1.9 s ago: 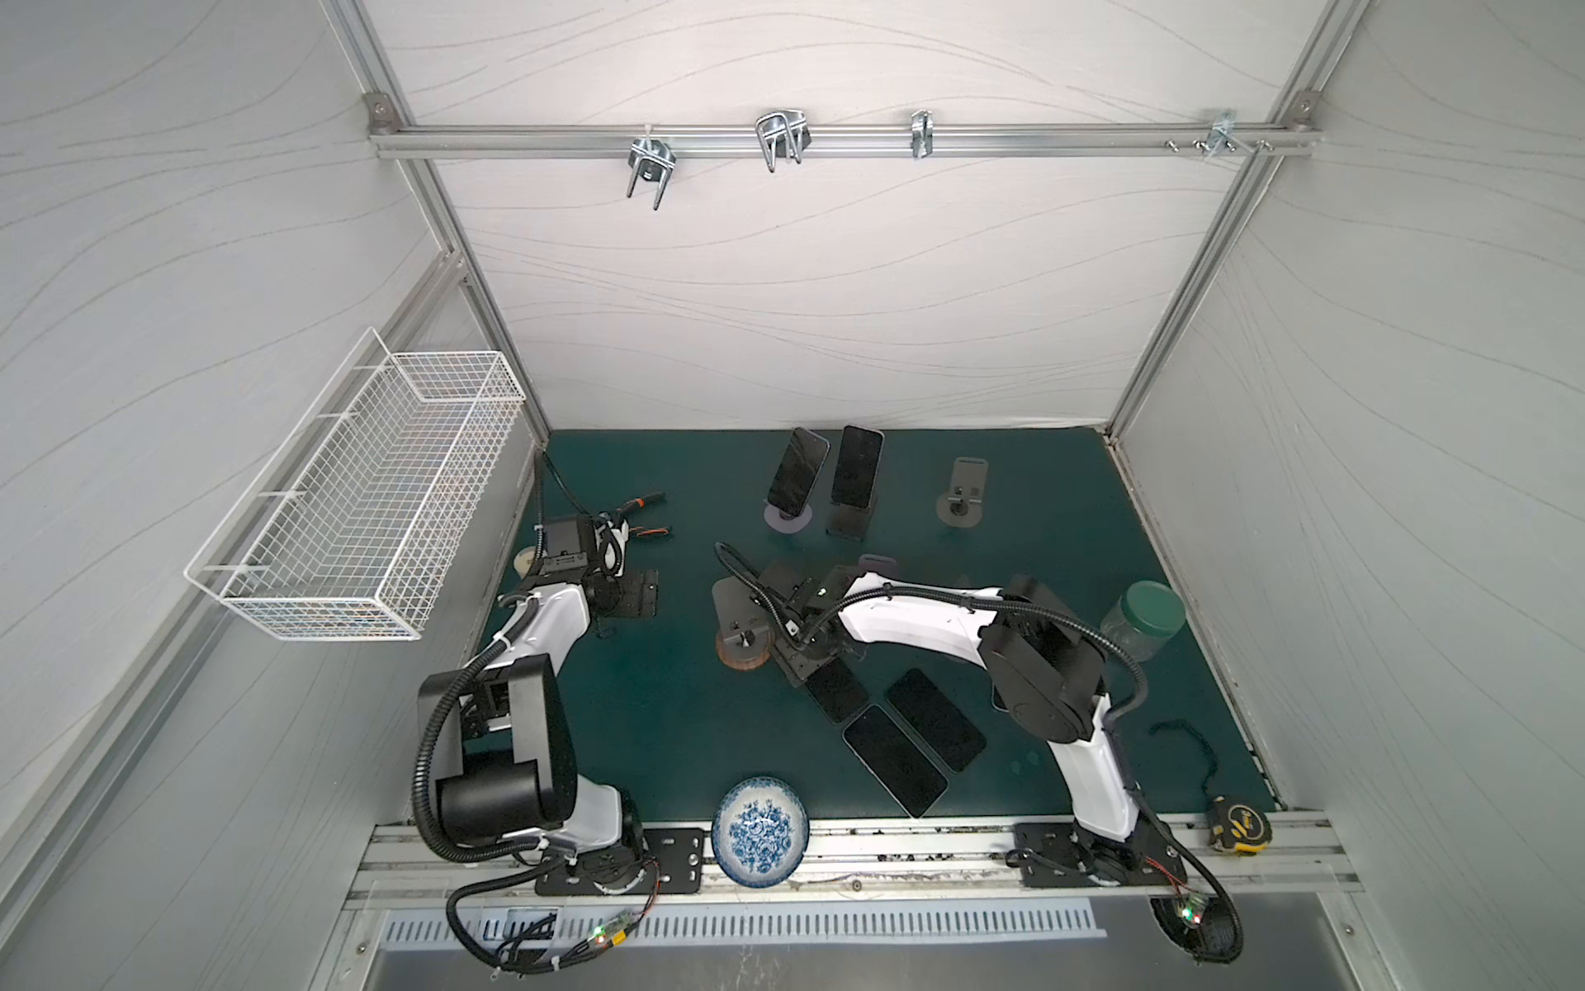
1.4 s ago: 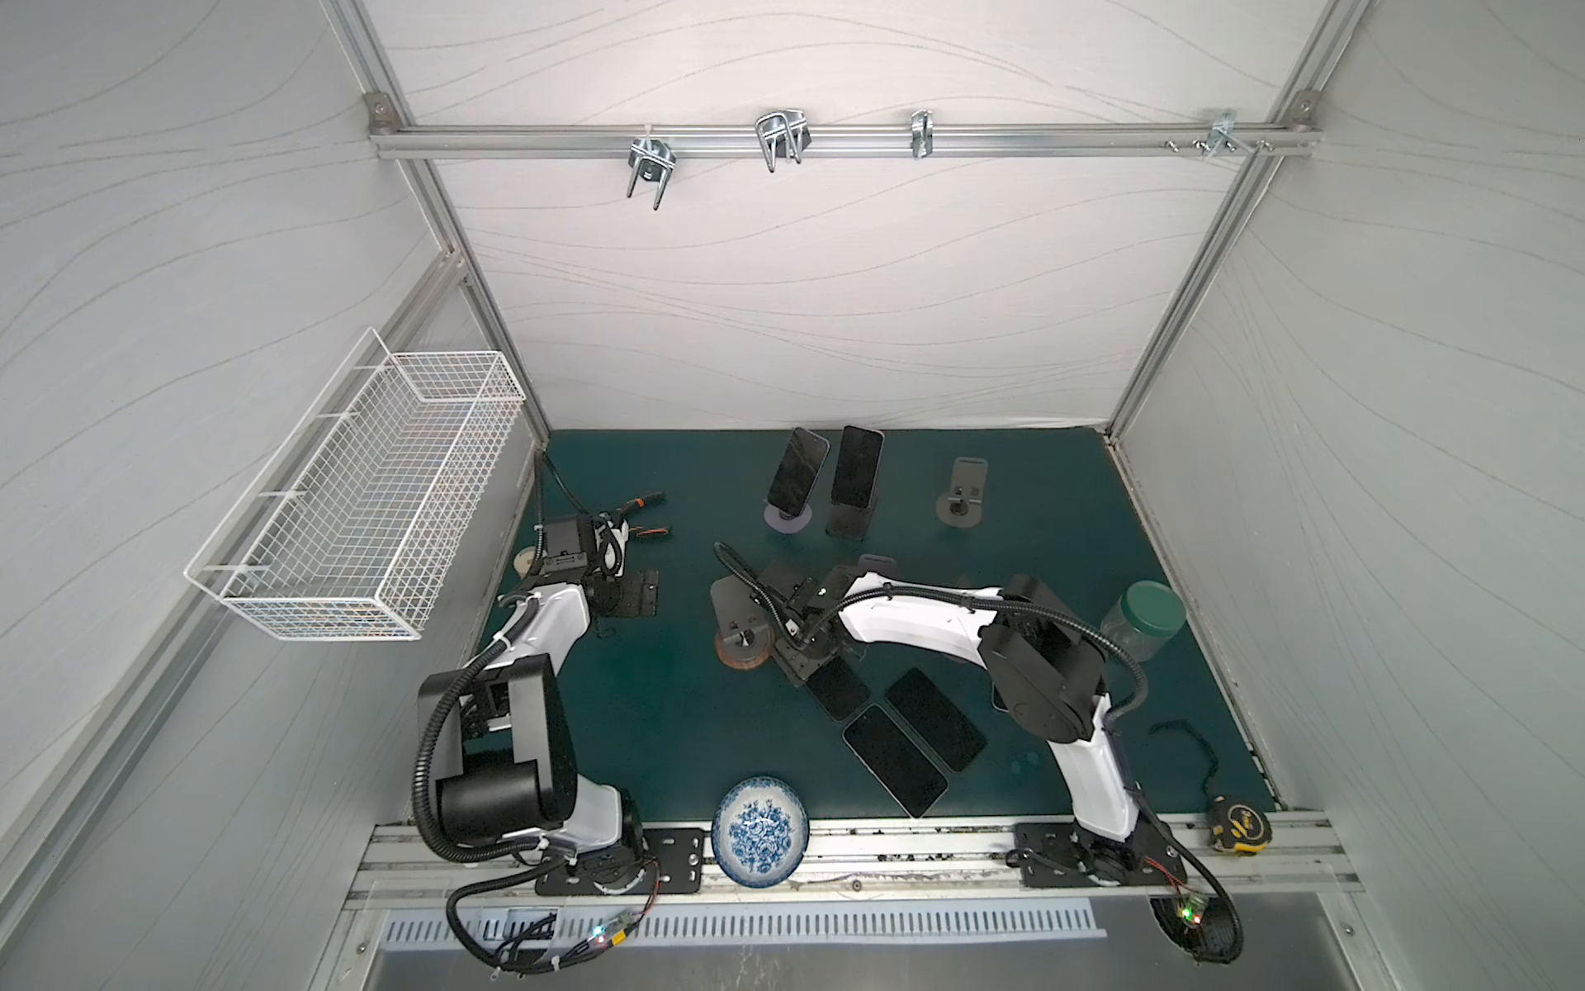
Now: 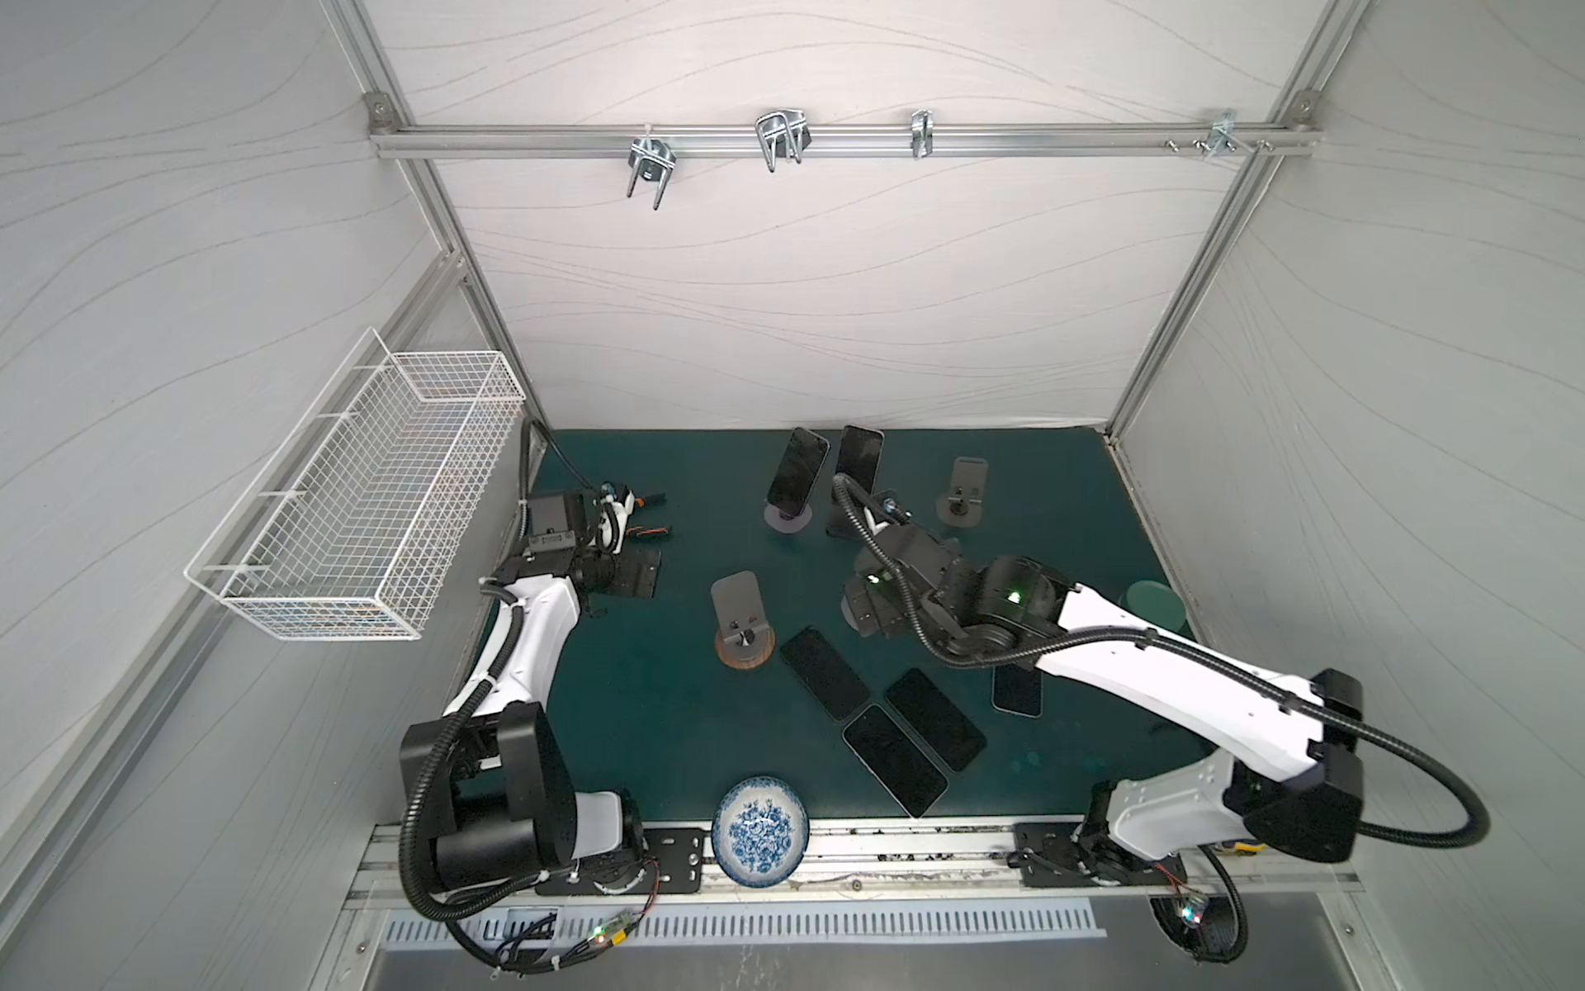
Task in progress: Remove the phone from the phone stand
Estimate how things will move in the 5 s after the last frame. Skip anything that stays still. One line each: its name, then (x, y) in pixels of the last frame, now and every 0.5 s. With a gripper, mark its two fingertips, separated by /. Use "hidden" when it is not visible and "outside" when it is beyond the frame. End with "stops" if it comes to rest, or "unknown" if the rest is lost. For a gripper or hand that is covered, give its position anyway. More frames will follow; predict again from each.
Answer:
left gripper: (661, 560)/(651, 595) (727, 498)/(707, 533) (784, 464)/(764, 495) (820, 448)/(803, 475) (829, 440)/(813, 469) (829, 444)/(815, 474) (827, 446)/(812, 476) (825, 448)/(812, 476) (819, 449)/(814, 475) (800, 455)/(817, 472) (784, 461)/(817, 471)
right gripper: (844, 590)/(859, 634) (970, 602)/(973, 647) (1004, 626)/(1004, 671) stops

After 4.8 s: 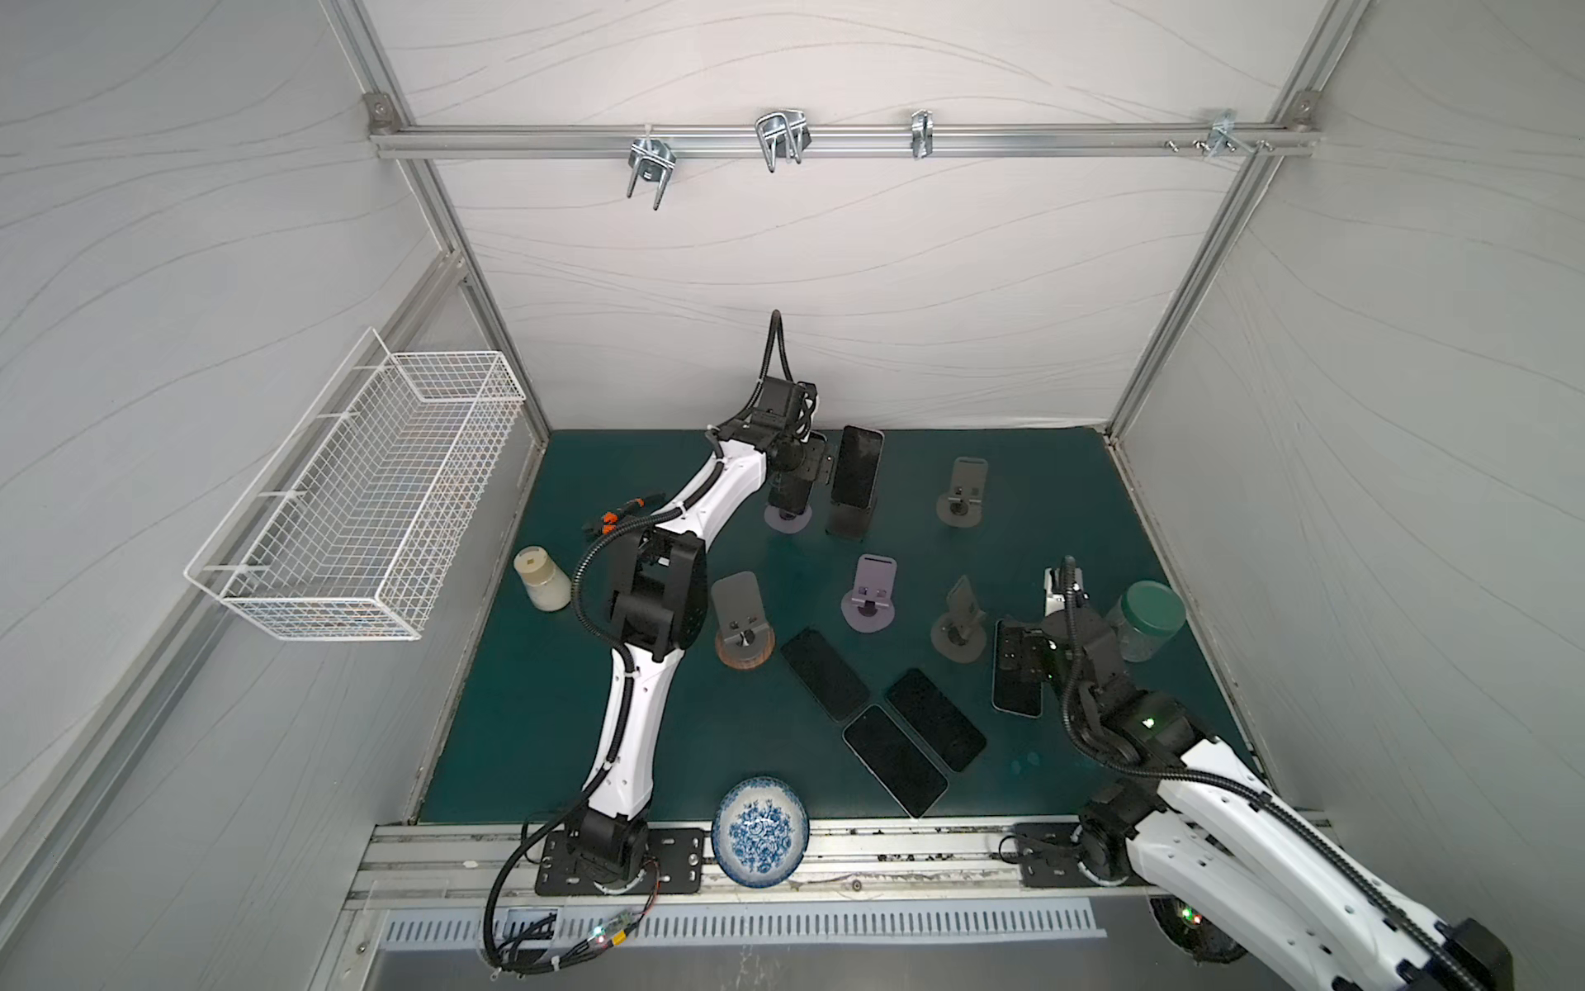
black phone with dark blue edge: (797, 471) (797, 471) (796, 465) (801, 479) (809, 521) (811, 551) (806, 569) (800, 584) stops
left gripper: (785, 461)/(817, 471) (783, 461)/(817, 471) (781, 455)/(816, 465) (785, 470)/(818, 483) (792, 515)/(823, 530) (794, 545)/(824, 560) (792, 559)/(821, 576) (791, 570)/(819, 588) stops

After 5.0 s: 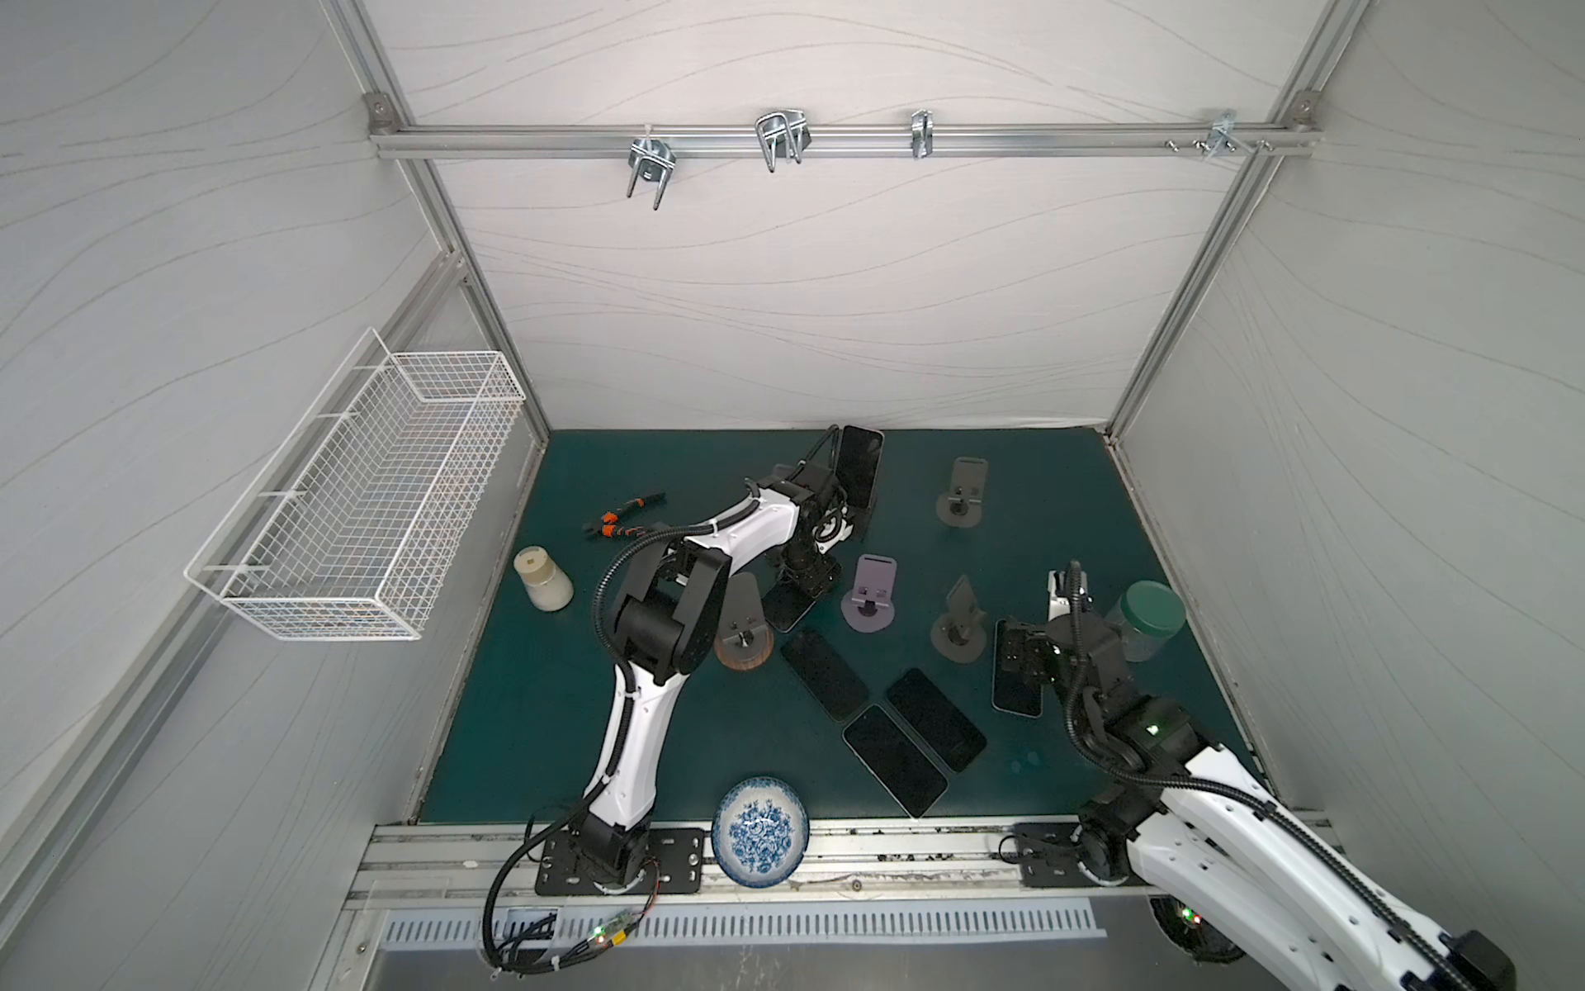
left gripper: (795, 577)/(820, 597) (797, 577)/(820, 597) (797, 577)/(820, 597) (797, 577)/(820, 597) (797, 577)/(820, 597) (796, 576)/(821, 599) (792, 573)/(825, 600) (790, 570)/(827, 600) (798, 540)/(831, 564) (831, 484)/(843, 515) (864, 432)/(859, 470)

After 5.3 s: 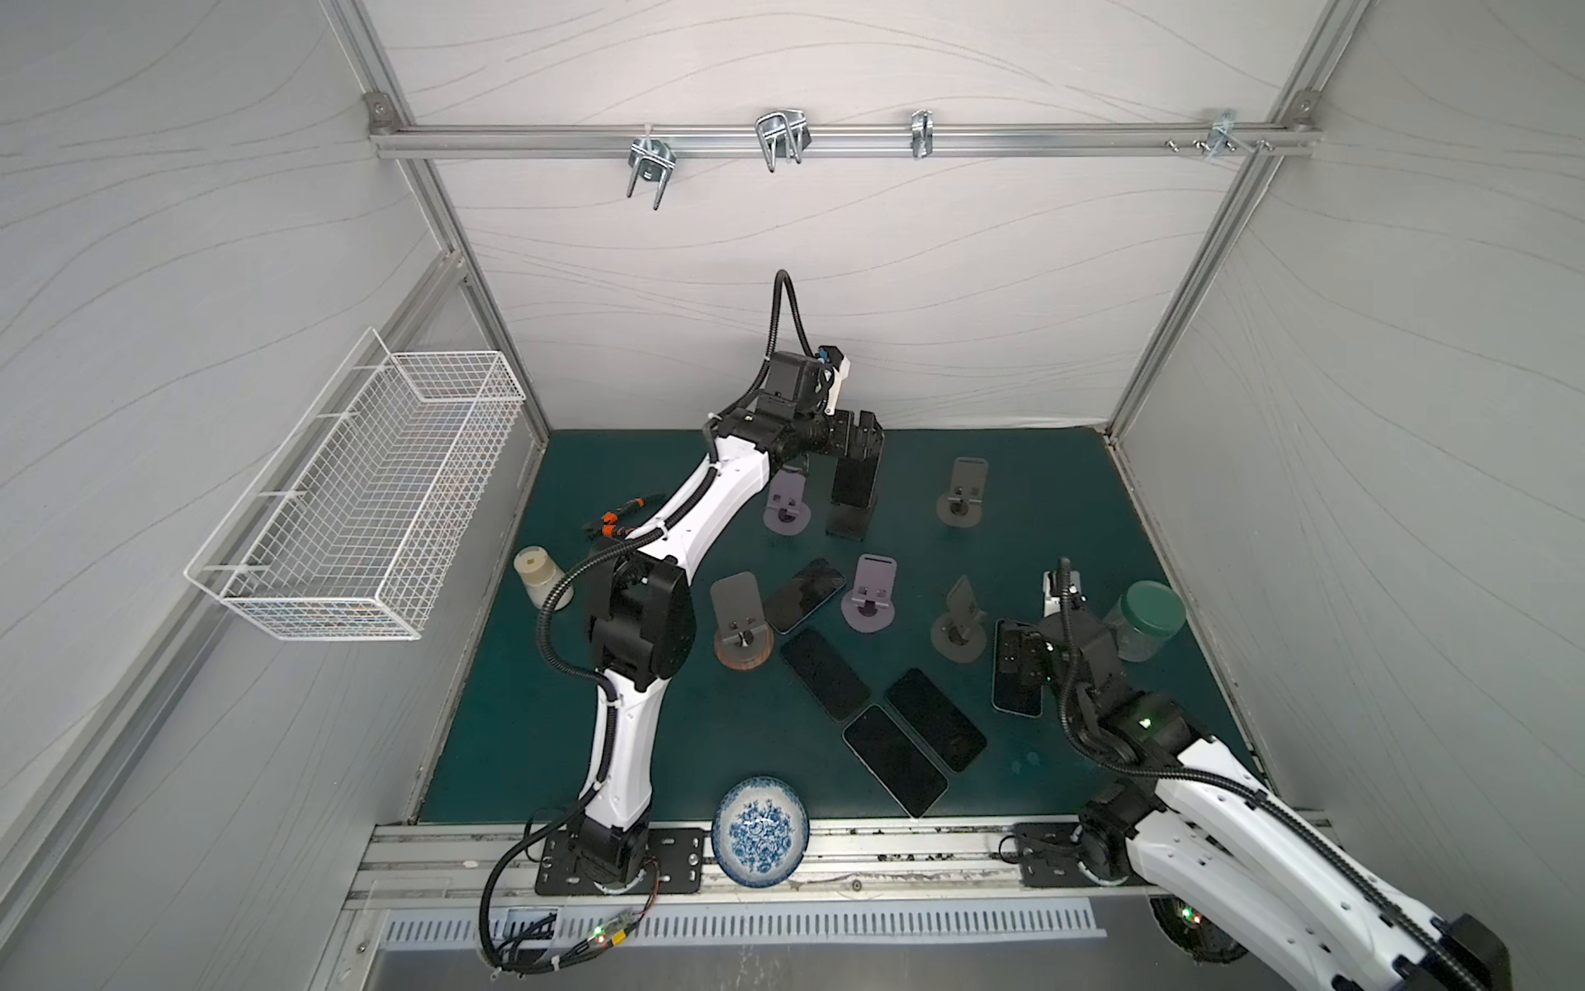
black phone with silver edge: (857, 466) (857, 466) (857, 466) (857, 466) (857, 466) (857, 466) (855, 467) (854, 464) (850, 453) (822, 453) (726, 519)
left gripper: (872, 421)/(872, 456) (879, 429)/(877, 461) (876, 441)/(879, 473) (866, 445)/(879, 474) (846, 459)/(876, 475) (842, 463)/(874, 473) (840, 467)/(874, 475) (839, 466)/(874, 474) (833, 458)/(870, 467) (802, 460)/(841, 469) (702, 525)/(752, 529)

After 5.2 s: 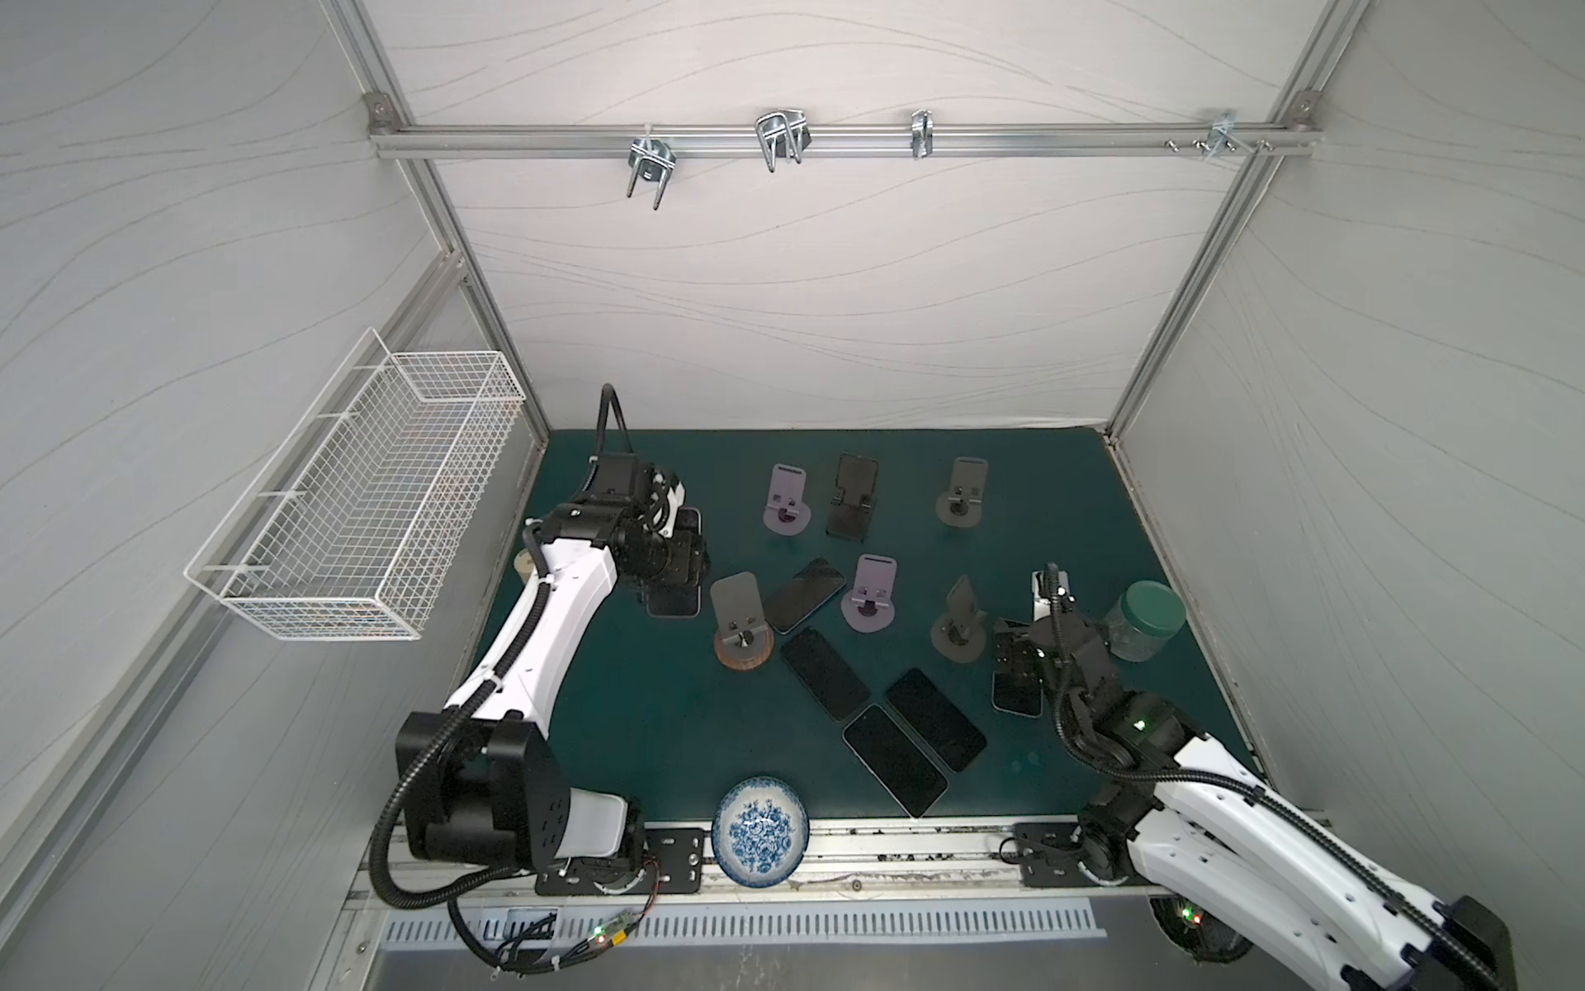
black phone with silver edge: (674, 562) (664, 644) (668, 684) (680, 717) (718, 727) (747, 724) stops
left gripper: (646, 567)/(703, 567) (634, 642)/(693, 657) (641, 677)/(693, 701) (657, 704)/(703, 737) (698, 707)/(738, 749) (729, 705)/(764, 747) stops

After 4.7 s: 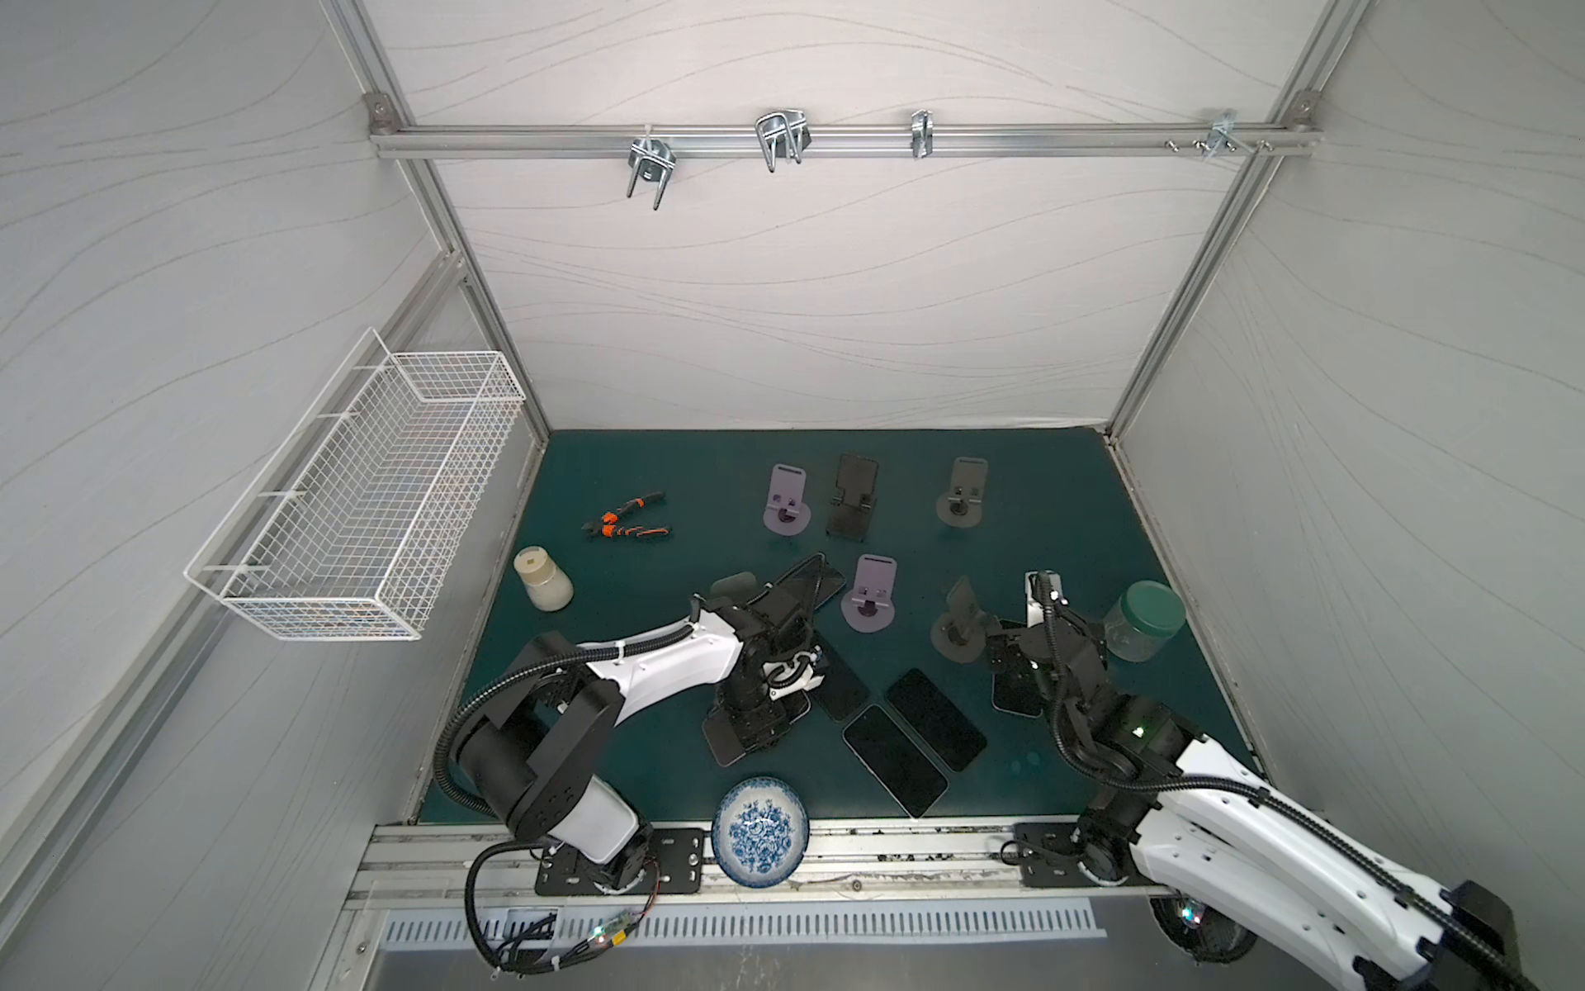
left gripper: (738, 704)/(773, 746) (738, 706)/(773, 748) (738, 706)/(773, 748) (738, 706)/(773, 748) (736, 704)/(773, 751) (733, 704)/(773, 753) (730, 707)/(771, 755) (725, 711)/(766, 758) (718, 709)/(757, 753) (706, 696)/(743, 726) (711, 669)/(741, 686)

